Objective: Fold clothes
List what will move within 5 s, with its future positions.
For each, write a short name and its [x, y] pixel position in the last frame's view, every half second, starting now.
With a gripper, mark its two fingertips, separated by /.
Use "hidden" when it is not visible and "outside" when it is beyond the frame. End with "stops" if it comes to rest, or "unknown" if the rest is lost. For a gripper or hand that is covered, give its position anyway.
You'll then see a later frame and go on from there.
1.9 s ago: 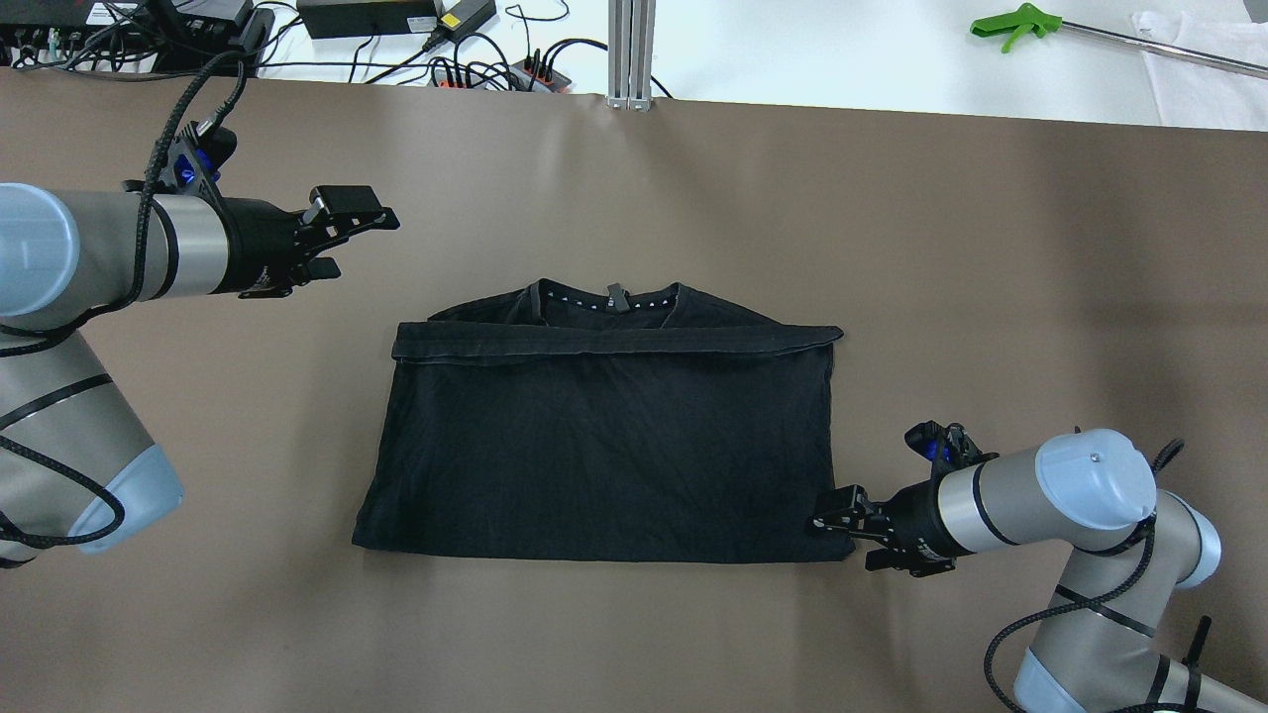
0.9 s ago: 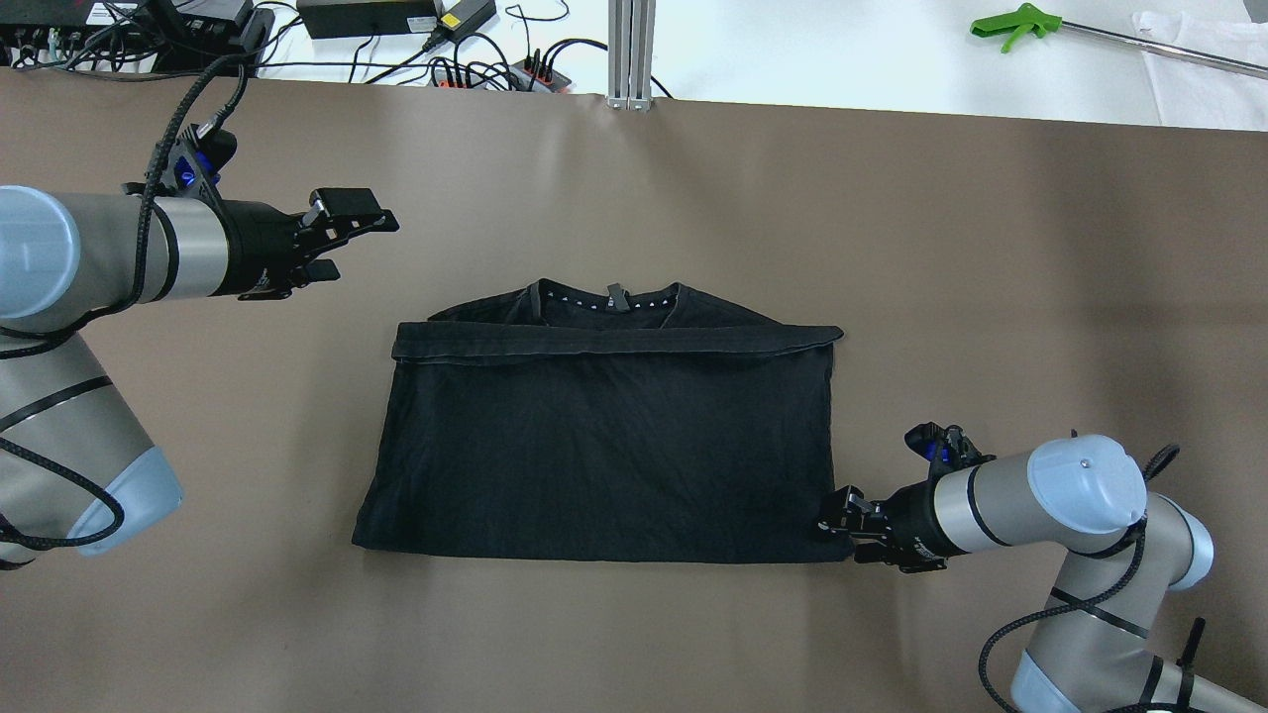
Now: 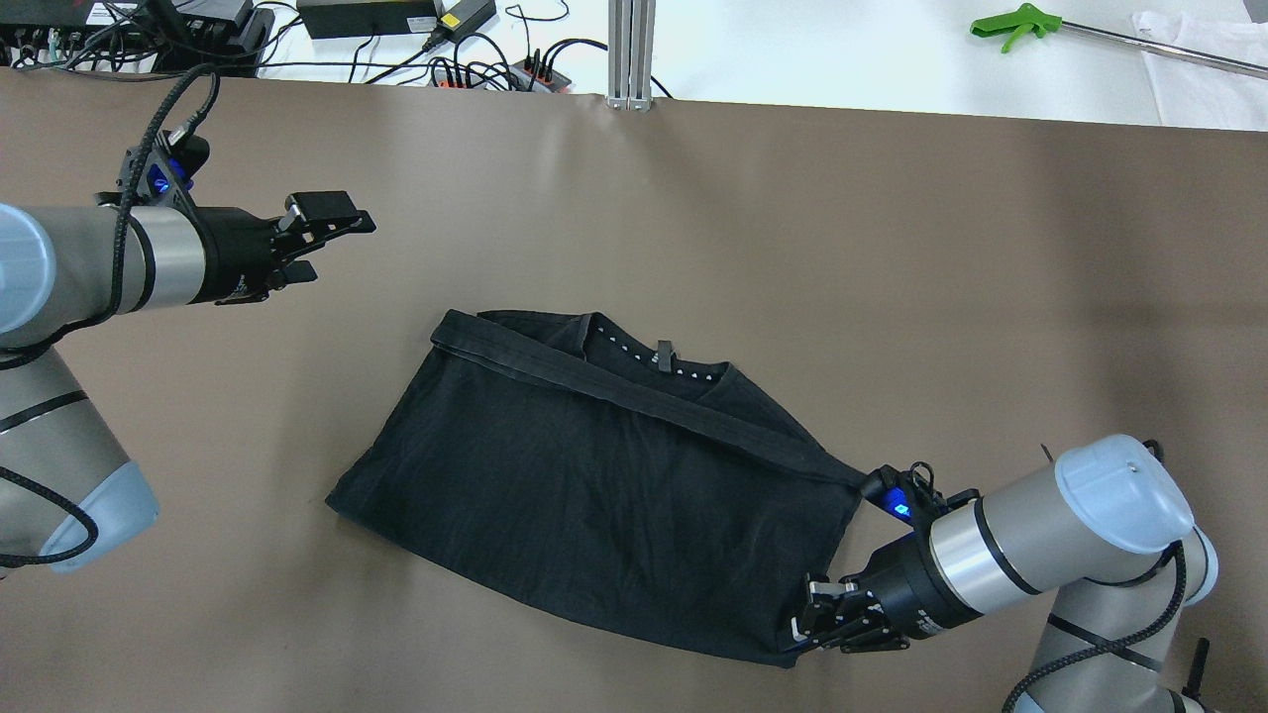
black T-shirt: [604, 489] [609, 538] [610, 547] [610, 547] [610, 547] [610, 547] [610, 547] [610, 547] [616, 541] [625, 533] [634, 522]
robot's left gripper: [308, 270]/[360, 225] [285, 277]/[338, 232] [320, 325]/[375, 282] [345, 448]/[400, 413] [323, 497]/[374, 467] [310, 504]/[362, 476] [320, 504]/[373, 477] [343, 511]/[395, 486] [373, 504]/[396, 492] [397, 483]/[400, 481] [445, 388]/[448, 386]
robot's right gripper: [773, 679]/[775, 680] outside [751, 633]/[807, 653] [799, 516]/[855, 548] [808, 499]/[863, 532] [808, 498]/[863, 531] [807, 497]/[862, 530] [809, 492]/[864, 526] [813, 486]/[867, 520] [818, 482]/[871, 517] [824, 471]/[876, 507]

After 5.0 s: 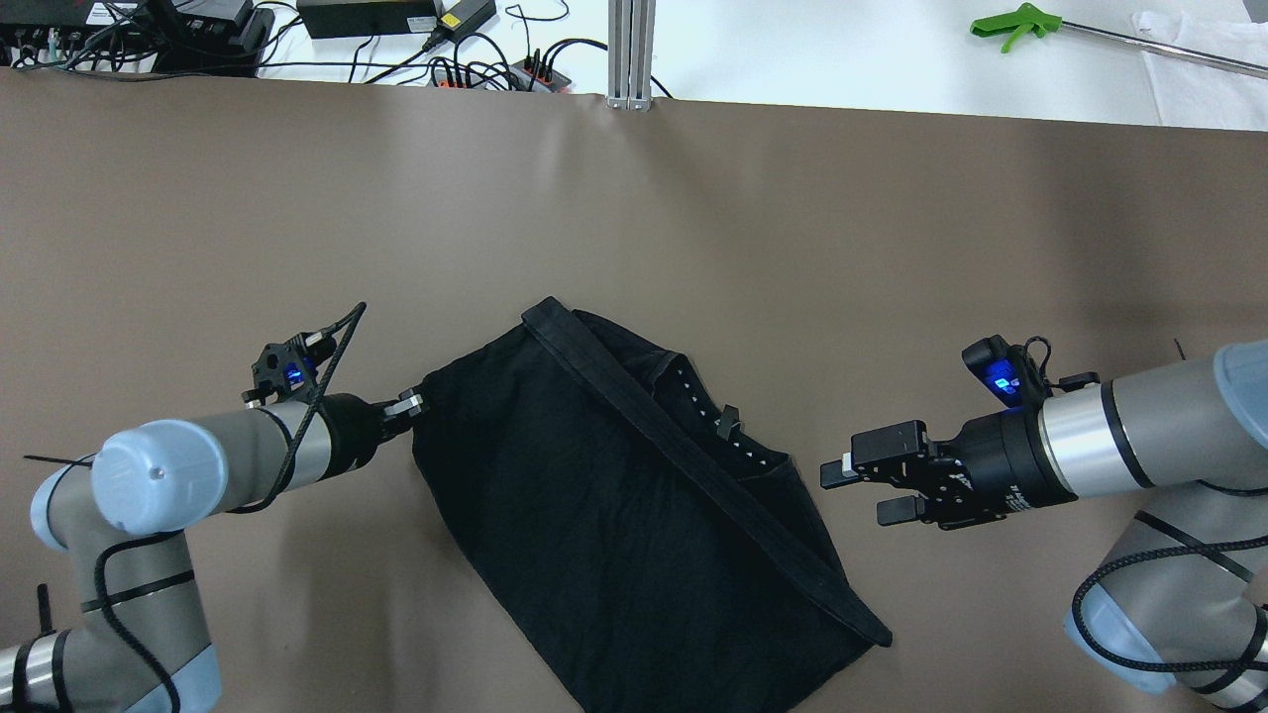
black T-shirt: [634, 525] [638, 486] [641, 447] [634, 424] stops
robot's left gripper: [441, 394]/[445, 392] [493, 295]/[497, 293] [552, 222]/[556, 220] [552, 208]/[565, 201] [528, 168]/[582, 138] [486, 160]/[546, 125] [441, 161]/[501, 125] [433, 163]/[493, 127] stops
robot's right gripper: [823, 472]/[876, 508] [831, 457]/[883, 494] [835, 449]/[886, 487] [843, 432]/[893, 466] [835, 407]/[893, 418] [803, 353]/[870, 352] [739, 327]/[807, 329] [689, 339]/[756, 348] [679, 362]/[745, 370] [684, 380]/[750, 387] [697, 388]/[762, 393]

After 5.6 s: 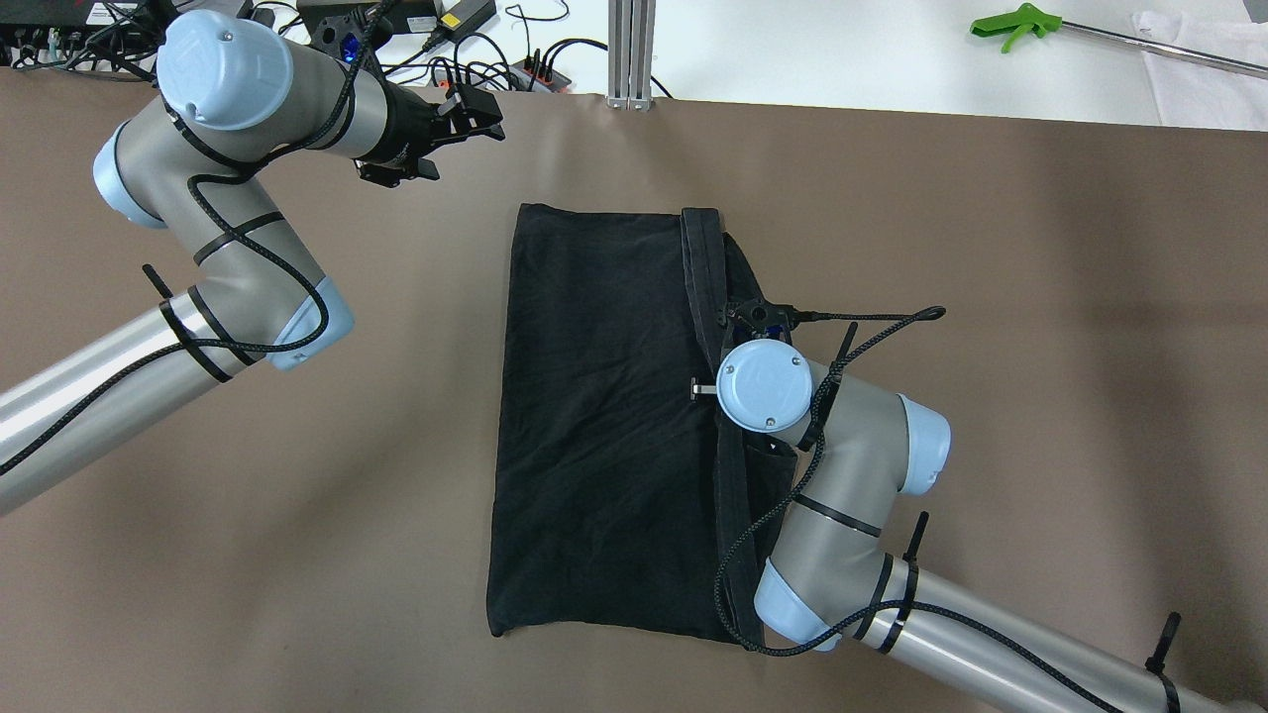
black T-shirt: [634, 426] [637, 428] [638, 430] [638, 430] [638, 430] [639, 430] [657, 425] [672, 420] stops
robot's left gripper: [441, 173]/[501, 136] [460, 182]/[520, 146] [462, 182]/[522, 147] [461, 183]/[521, 147] [461, 183]/[521, 147] [471, 193]/[530, 157] [485, 196]/[545, 161] stops
robot's right gripper: [727, 390]/[792, 393] [774, 389]/[841, 391] [778, 371]/[847, 375] [751, 374]/[820, 376] [737, 382]/[804, 383] [744, 385]/[810, 384] [785, 373]/[850, 371] [803, 345]/[869, 344] [790, 333]/[857, 333] [747, 310]/[812, 309] [737, 300]/[799, 297]

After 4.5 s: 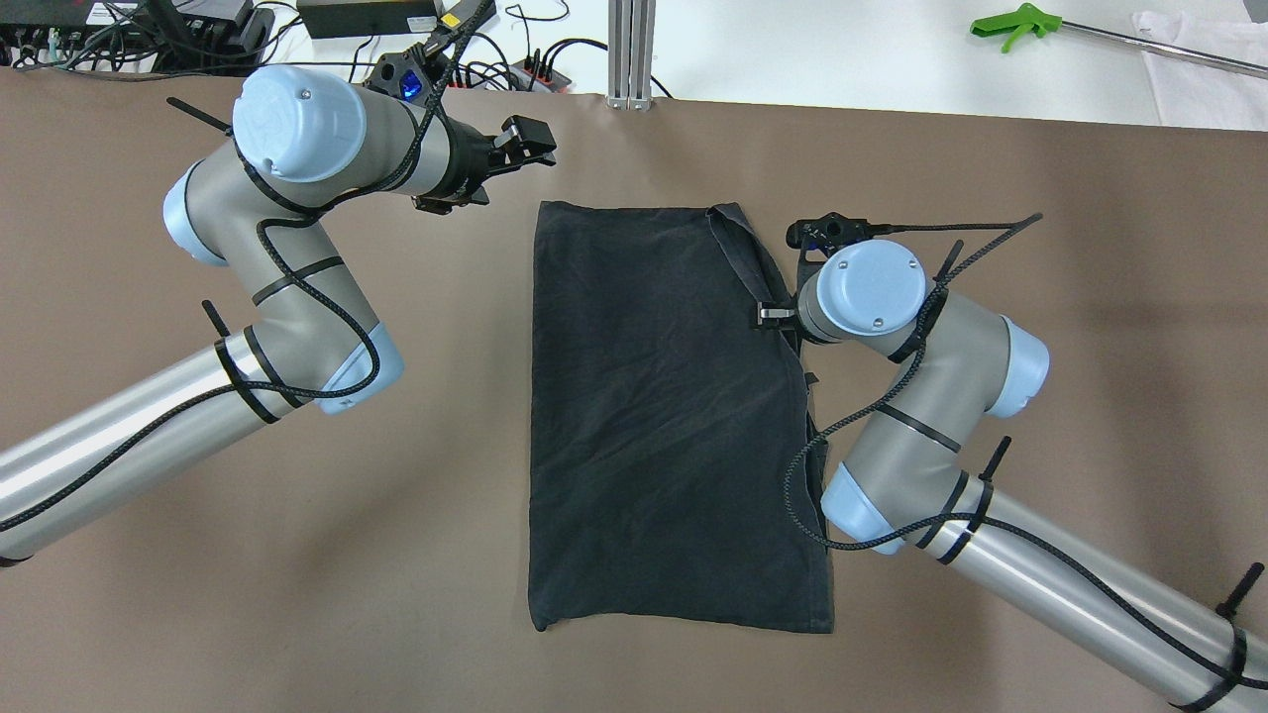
robot's right gripper: [748, 311]/[813, 309] [737, 300]/[799, 297] [756, 291]/[818, 285] [810, 268]/[872, 262] [823, 249]/[885, 247] [783, 252]/[845, 273] [734, 351]/[797, 381] [712, 432]/[772, 454] [720, 455]/[777, 474] [741, 462]/[797, 480] [741, 466]/[797, 485]

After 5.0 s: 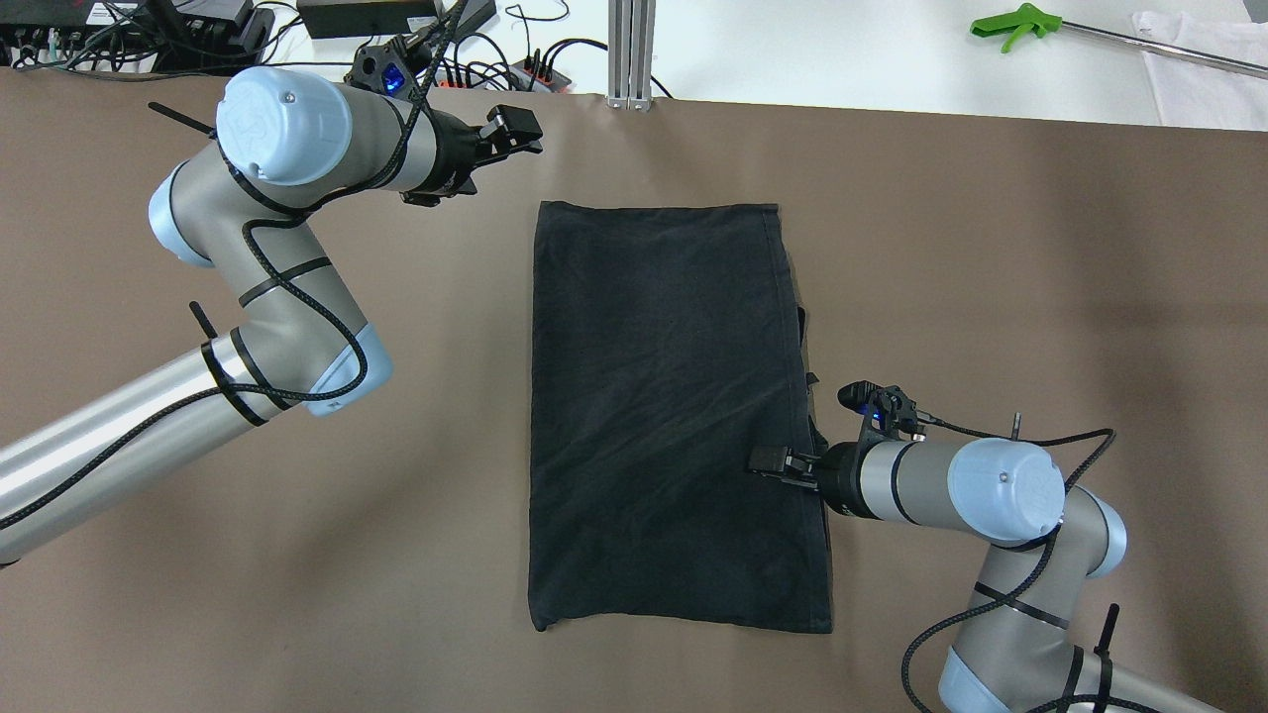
black T-shirt: [672, 418] [672, 418] [672, 418] [672, 418] [672, 418] [666, 415] [661, 412] [655, 411] stops
robot's left gripper: [473, 183]/[533, 145] [474, 182]/[534, 144] [472, 183]/[532, 145] [471, 183]/[530, 145] [468, 180]/[527, 142] [468, 180]/[527, 142] [463, 183]/[522, 145] [459, 186]/[518, 148] [499, 240]/[557, 197] [501, 393]/[562, 348] [472, 491]/[530, 454]
robot's right gripper: [742, 465]/[798, 485] [749, 464]/[804, 493] [765, 474]/[817, 509] [759, 514]/[813, 548] [750, 536]/[804, 567] [739, 542]/[791, 571] [725, 544]/[749, 557] [722, 547]/[727, 549] stops

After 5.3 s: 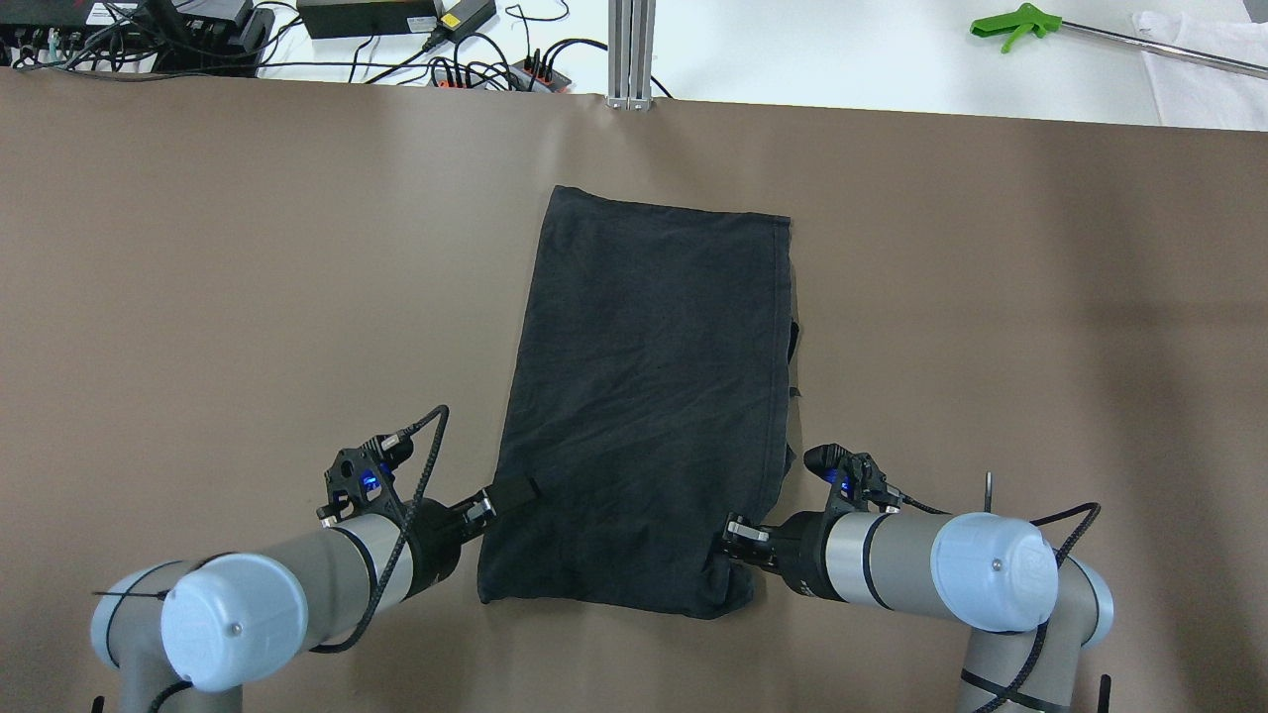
black T-shirt: [646, 408] [646, 408] [646, 408] [646, 408] [646, 408] [645, 418] [645, 433] [644, 447] [649, 428] [656, 407] [658, 401]
robot's left gripper: [476, 542]/[534, 507] [473, 583]/[531, 551] [471, 596]/[529, 565] [469, 596]/[525, 566] [504, 582]/[518, 574] [508, 584]/[511, 582] [522, 613]/[525, 611] [515, 562]/[518, 560] [508, 459]/[511, 457] [534, 387]/[537, 385] [526, 355]/[529, 353]
robot's right gripper: [715, 544]/[719, 546] [714, 544]/[718, 546] [714, 544]/[719, 546] [715, 543]/[719, 545] [716, 543]/[721, 545] [709, 557]/[713, 559] [684, 627]/[688, 629] [704, 576]/[709, 578] [737, 509]/[741, 511] [747, 467]/[751, 470] [747, 425]/[751, 427]

